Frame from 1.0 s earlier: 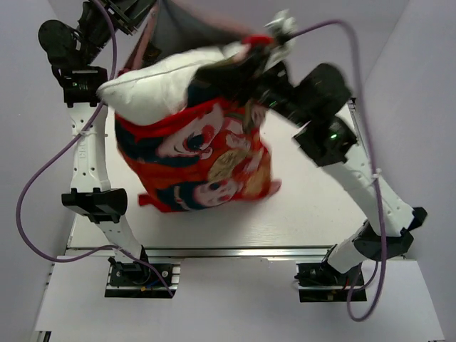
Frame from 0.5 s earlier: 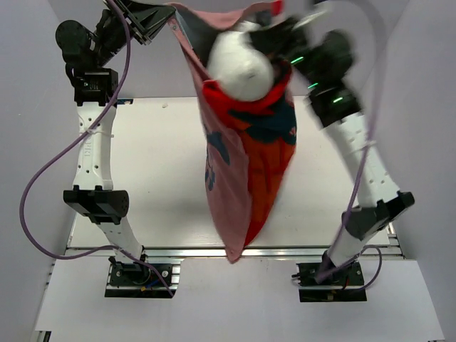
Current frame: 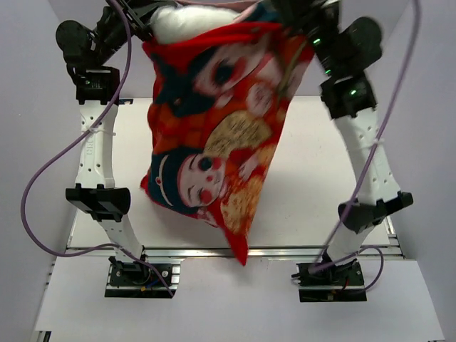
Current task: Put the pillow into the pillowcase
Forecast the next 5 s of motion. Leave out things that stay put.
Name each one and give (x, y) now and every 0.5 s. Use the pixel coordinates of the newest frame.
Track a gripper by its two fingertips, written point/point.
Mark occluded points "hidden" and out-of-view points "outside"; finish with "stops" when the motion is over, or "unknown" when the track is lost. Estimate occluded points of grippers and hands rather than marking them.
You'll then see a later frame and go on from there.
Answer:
white pillow: (214, 110) (198, 116) (208, 120) (217, 112) (234, 132) (211, 109) (237, 103) (253, 101) (287, 110) (256, 129) (244, 144)
red patterned pillowcase: (217, 118) (205, 117) (211, 120) (217, 113) (233, 122) (209, 105) (238, 93) (255, 97) (286, 104) (254, 122) (243, 140)
robot's left gripper: (173, 2)/(173, 2) outside outside outside outside outside outside outside (259, 24)/(259, 24) (162, 95)/(159, 85) (107, 96)/(111, 79)
robot's right gripper: outside (156, 90)/(156, 90) outside outside (265, 22)/(265, 22) outside outside outside outside (228, 44)/(235, 43) (207, 68)/(222, 59)

